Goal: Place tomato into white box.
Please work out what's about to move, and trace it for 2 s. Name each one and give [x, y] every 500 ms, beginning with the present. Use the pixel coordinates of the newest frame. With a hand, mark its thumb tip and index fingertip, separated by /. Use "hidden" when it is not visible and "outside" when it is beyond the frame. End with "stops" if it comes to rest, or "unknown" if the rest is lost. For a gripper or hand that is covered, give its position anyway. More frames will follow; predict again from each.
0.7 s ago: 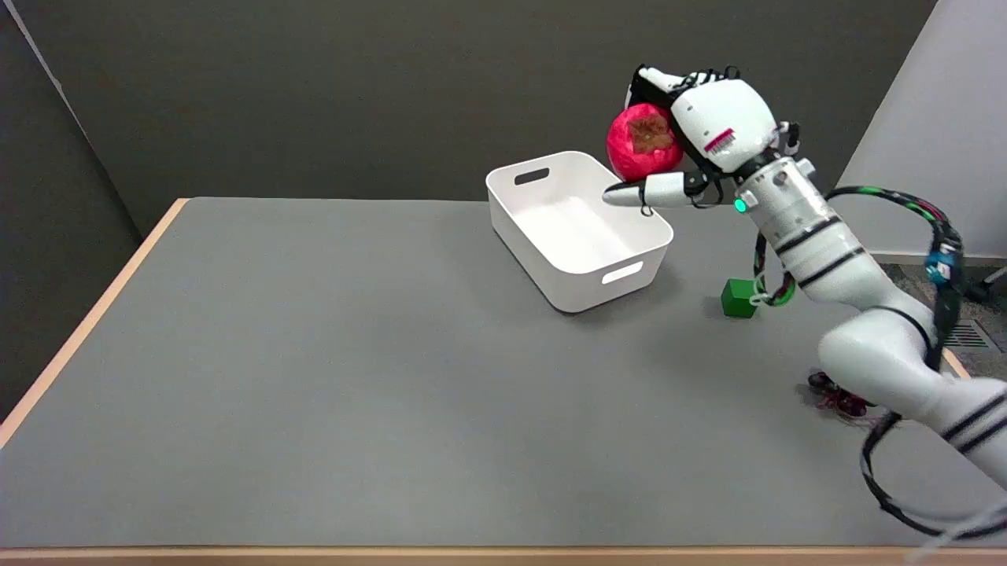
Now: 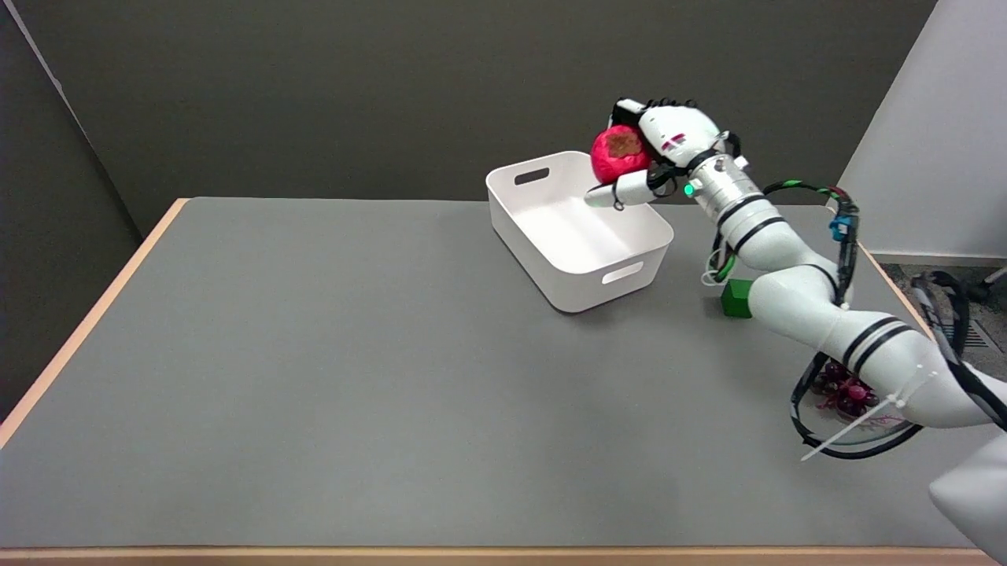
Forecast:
red tomato: [622, 156] [590, 174] [618, 237] [626, 256] [626, 256]
white robot hand: [587, 198]/[612, 124] [560, 214]/[577, 148] [562, 195]/[557, 146] [544, 189]/[551, 126] [549, 178]/[554, 109]

